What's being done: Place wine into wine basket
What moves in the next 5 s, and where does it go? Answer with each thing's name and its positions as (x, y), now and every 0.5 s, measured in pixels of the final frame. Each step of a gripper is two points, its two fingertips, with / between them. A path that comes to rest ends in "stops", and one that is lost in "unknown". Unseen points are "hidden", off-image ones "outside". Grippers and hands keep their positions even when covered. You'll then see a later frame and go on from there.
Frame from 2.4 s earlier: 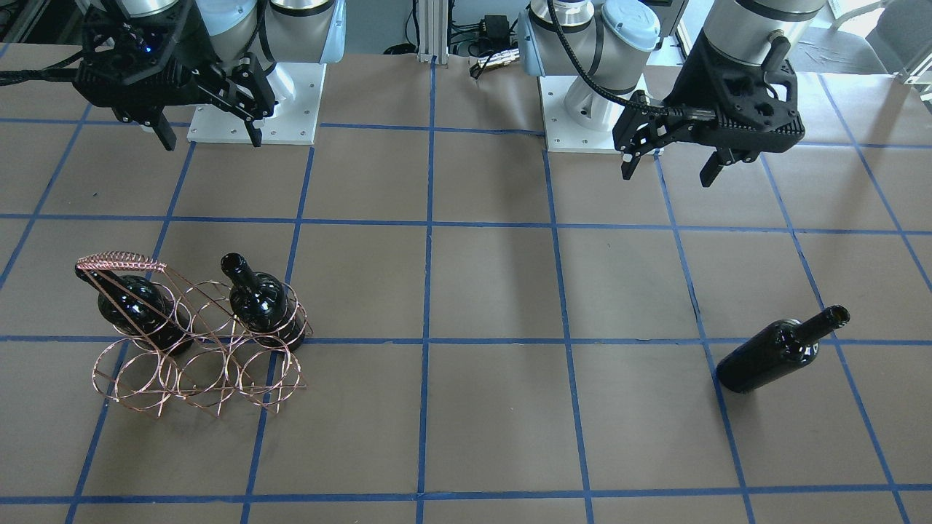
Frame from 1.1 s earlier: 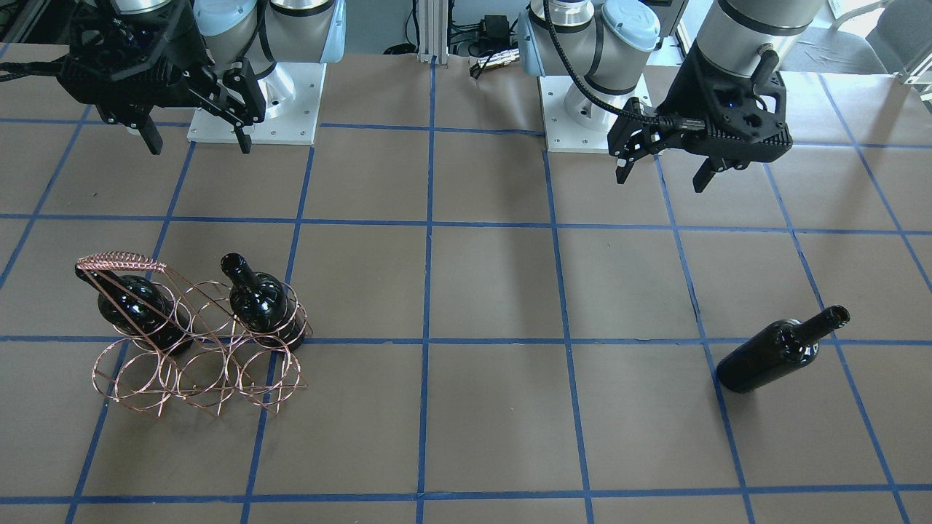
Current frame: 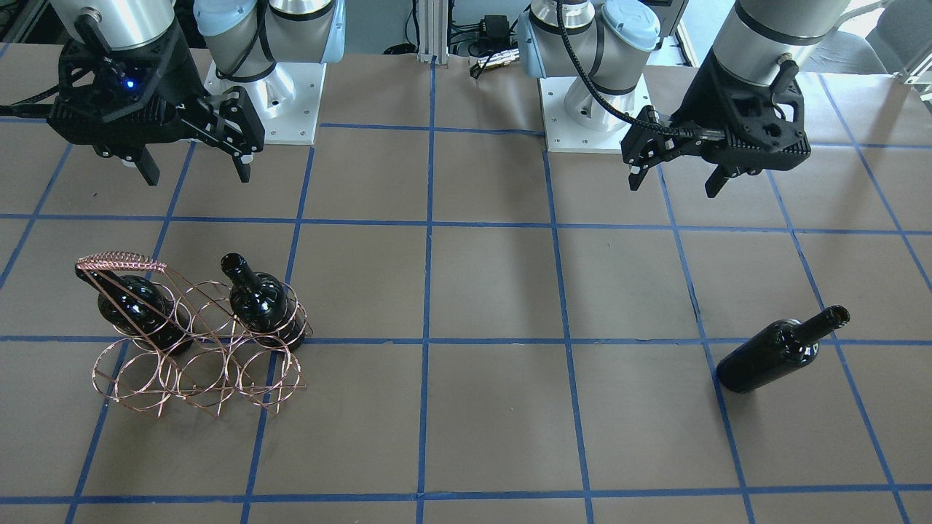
dark wine bottle: (775, 354) (775, 354) (775, 354) (775, 354) (775, 354) (775, 354) (773, 352) (769, 349) (765, 345) (679, 314) (584, 281)
robot's left gripper: (711, 198)/(641, 191) (807, 228)/(736, 222) (898, 289)/(825, 280) (884, 327)/(817, 318) (865, 334)/(802, 326) (846, 337)/(799, 330) (834, 334)/(798, 328) (824, 329)/(797, 325) (817, 320)/(795, 317) (716, 286)/(693, 285) (567, 230)/(544, 227)
robot's right gripper: (240, 182)/(154, 184) (241, 187)/(155, 191) (244, 189)/(159, 193) (243, 192)/(159, 194) (243, 195)/(164, 194) (228, 201)/(193, 201) (216, 202)/(216, 202) (224, 202)/(212, 202) (245, 199)/(185, 199) stops

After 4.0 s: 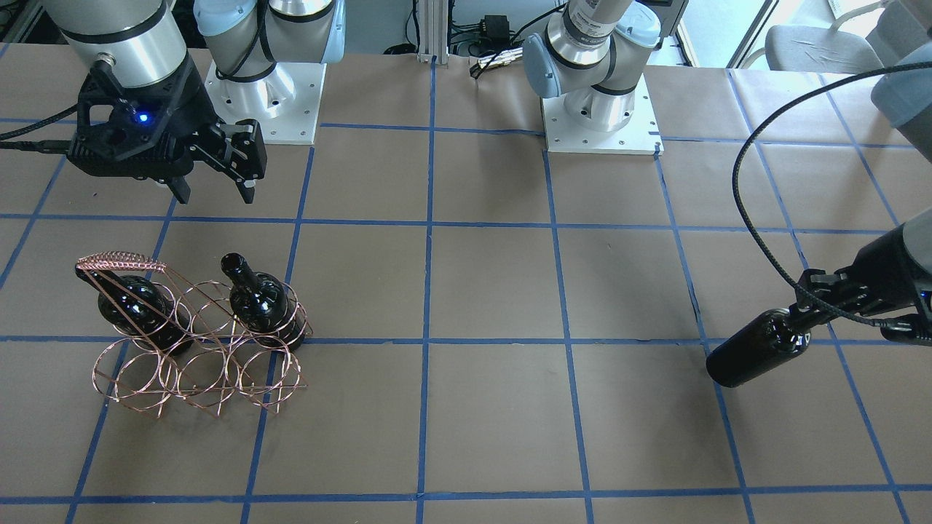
dark wine bottle: (765, 345) (670, 311) (575, 278) (480, 244) (464, 234) (454, 227) stops
robot's left gripper: (812, 317)/(790, 315) (701, 282)/(678, 280) (557, 227)/(535, 223) (495, 206)/(474, 201) (472, 192)/(452, 187) (468, 193)/(448, 188) (476, 193)/(441, 183) (514, 188)/(450, 174) (640, 196)/(565, 193) (784, 218)/(716, 226) (825, 232)/(761, 242)
robot's right gripper: (245, 199)/(185, 199) (244, 199)/(183, 198) (245, 198)/(184, 198) (246, 198)/(185, 198) (245, 199)/(185, 198) (246, 198)/(185, 198) (247, 197)/(187, 197) (254, 193)/(193, 193) (324, 173)/(268, 172) (422, 157)/(371, 154) (478, 166)/(430, 163)

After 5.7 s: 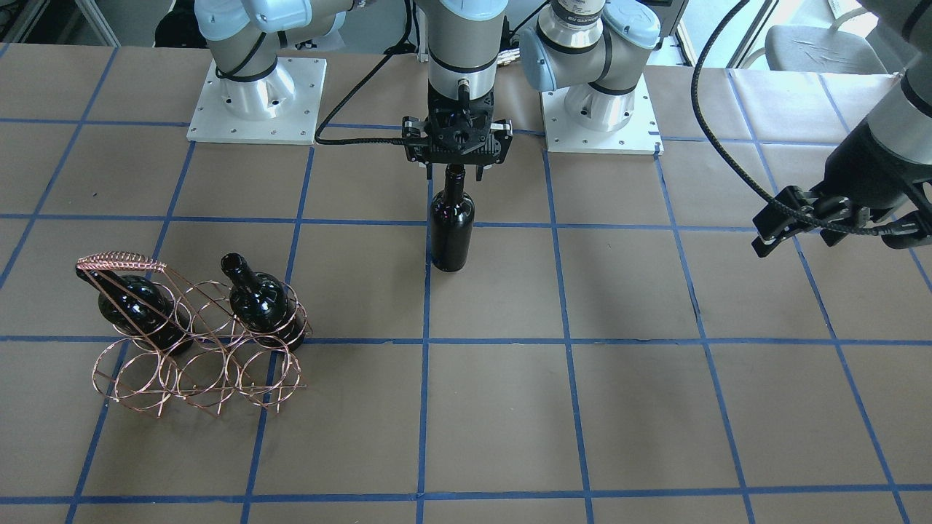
dark wine bottle: (451, 224) (451, 224) (451, 224) (451, 224) (437, 218) (398, 201) (359, 184) (256, 179) (194, 195) (187, 215) (181, 236)
robot's left gripper: (823, 241)/(759, 252) (817, 243)/(754, 253) (808, 245)/(744, 254) (802, 246)/(738, 254) (800, 247)/(736, 255) (800, 247)/(737, 255) (799, 247)/(735, 256) (767, 239)/(699, 243) (724, 222)/(652, 220) (718, 209)/(644, 206) (719, 209)/(646, 205)
robot's right gripper: (475, 180)/(430, 179) (473, 185)/(429, 184) (471, 189)/(433, 188) (469, 192)/(435, 191) (463, 193)/(443, 193) (460, 190)/(439, 190) (385, 148)/(362, 148) (253, 132)/(227, 130) (173, 141)/(145, 138) (152, 168)/(123, 167) (153, 188)/(123, 188)

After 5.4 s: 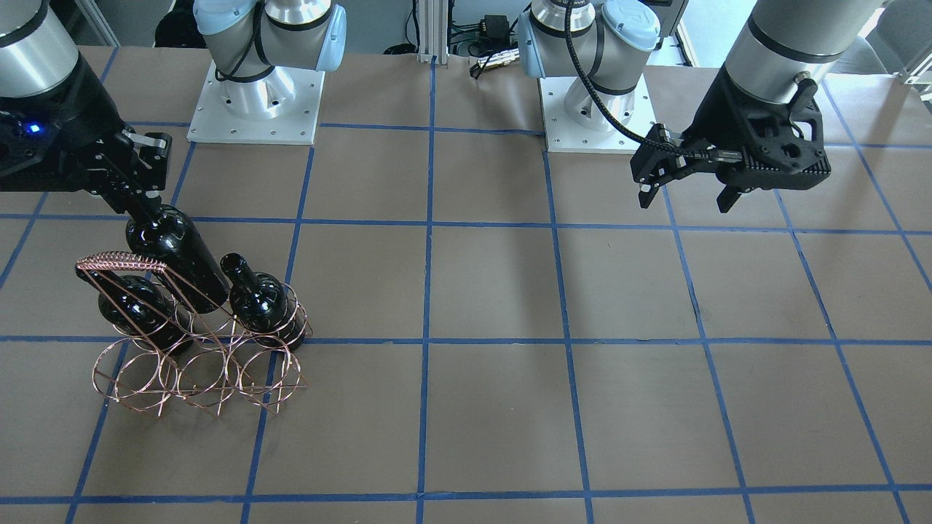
dark wine bottle: (175, 255) (175, 259) (175, 264) (177, 270) (181, 277) (185, 284) (189, 287) (194, 292) (200, 300) stops
robot's right gripper: (149, 206)/(120, 206) (132, 218)/(103, 217) (136, 222)/(108, 222) (145, 227)/(117, 227) (146, 240)/(118, 239) (153, 250)/(126, 249) (164, 253)/(138, 252) (172, 261)/(146, 260) (173, 274)/(148, 273) (178, 275)/(153, 274) (184, 278)/(160, 277)

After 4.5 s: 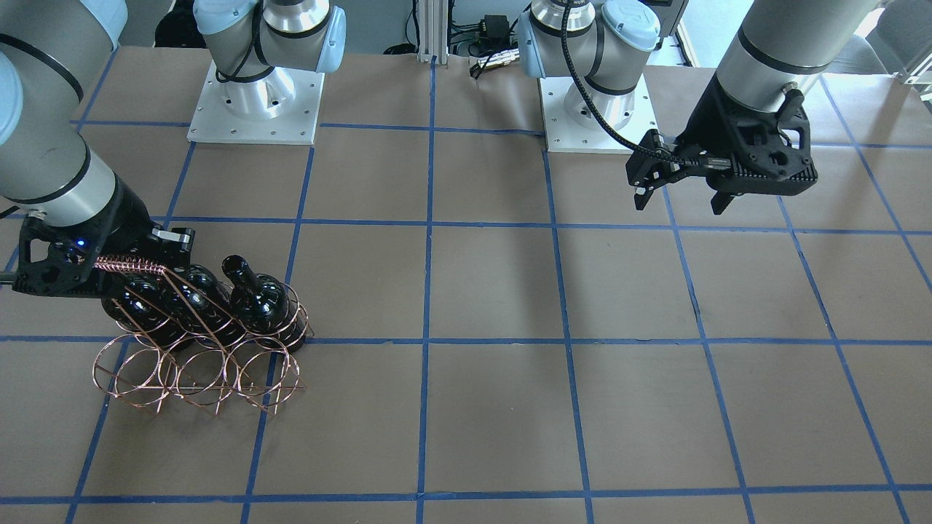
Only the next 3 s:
robot's right gripper: (177, 275)/(153, 274) (184, 278)/(160, 277) (189, 277)/(144, 275) (185, 233)/(109, 229) (244, 168)/(167, 163) (273, 152)/(197, 150) (275, 153)/(199, 151)

